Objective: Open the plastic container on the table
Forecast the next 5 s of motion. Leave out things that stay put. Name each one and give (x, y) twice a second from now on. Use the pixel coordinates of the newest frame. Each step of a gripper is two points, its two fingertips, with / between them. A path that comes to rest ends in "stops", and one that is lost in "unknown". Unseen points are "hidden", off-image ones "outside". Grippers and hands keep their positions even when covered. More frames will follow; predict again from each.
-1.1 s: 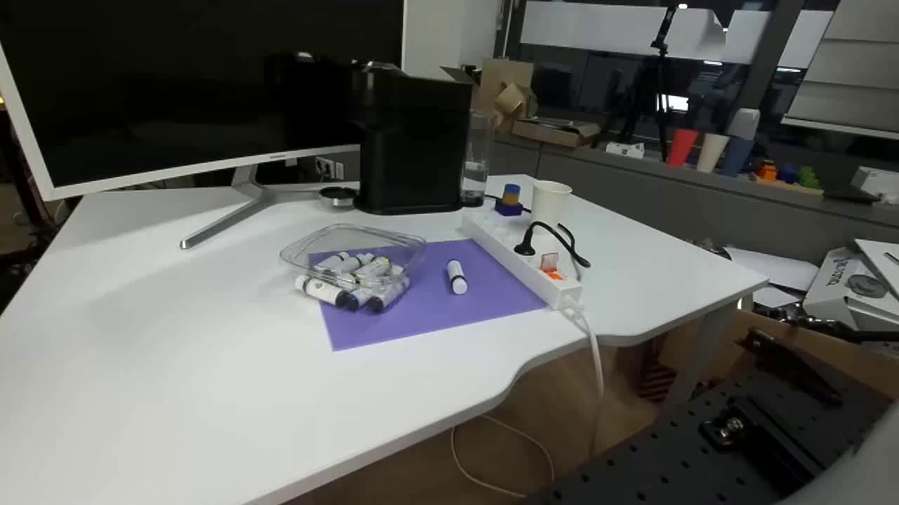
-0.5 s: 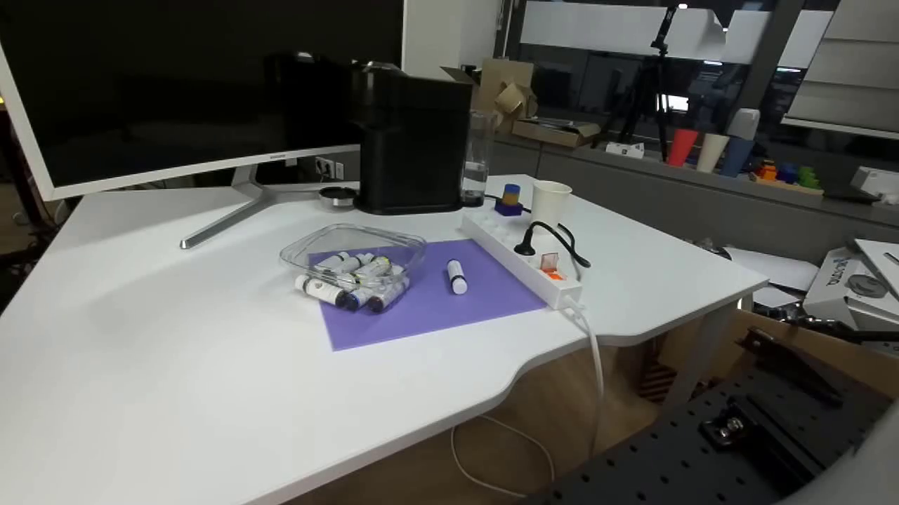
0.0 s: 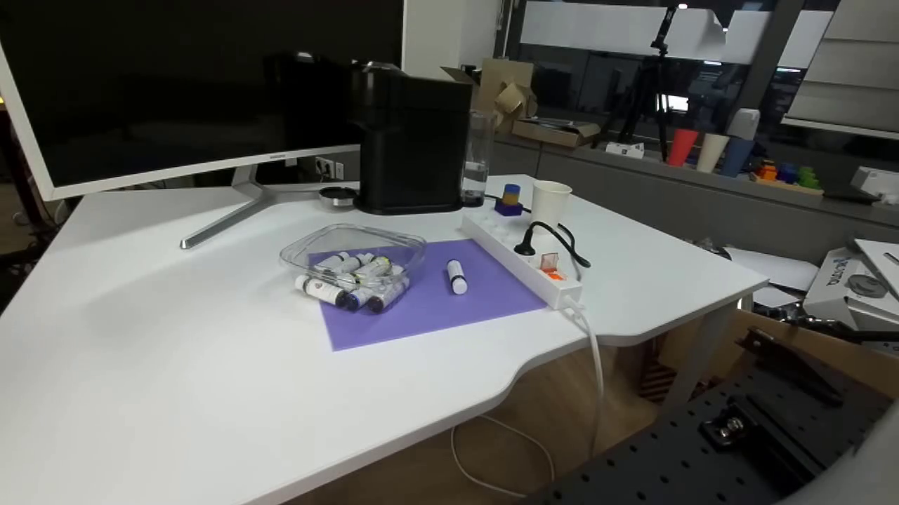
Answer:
black robot gripper: outside (346, 60)/(409, 50) (359, 144)/(403, 113) (376, 184)/(404, 151) (397, 237)/(402, 200) (410, 263)/(408, 227) (418, 276)/(414, 243) (416, 290)/(411, 258) (402, 294)/(399, 268) (391, 292)/(389, 275) (383, 287)/(384, 275)

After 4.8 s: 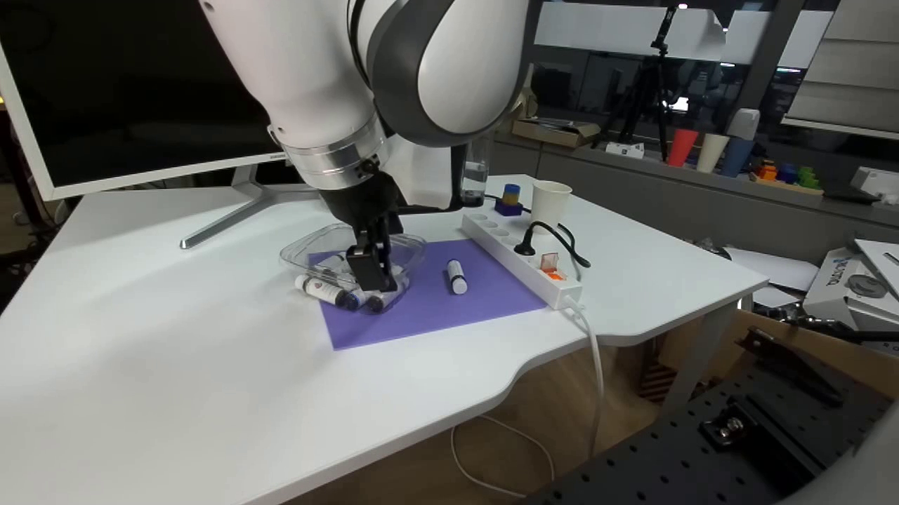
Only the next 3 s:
clear plastic lid: (353, 250) (354, 249) (364, 226) (380, 197) (396, 222) (402, 240) (402, 240)
black robot gripper: (385, 290)/(385, 278) (381, 281)/(383, 272) (383, 249)/(384, 242) (393, 196)/(398, 191) (401, 143)/(413, 139) (408, 113)/(422, 106) (400, 122)/(437, 102)

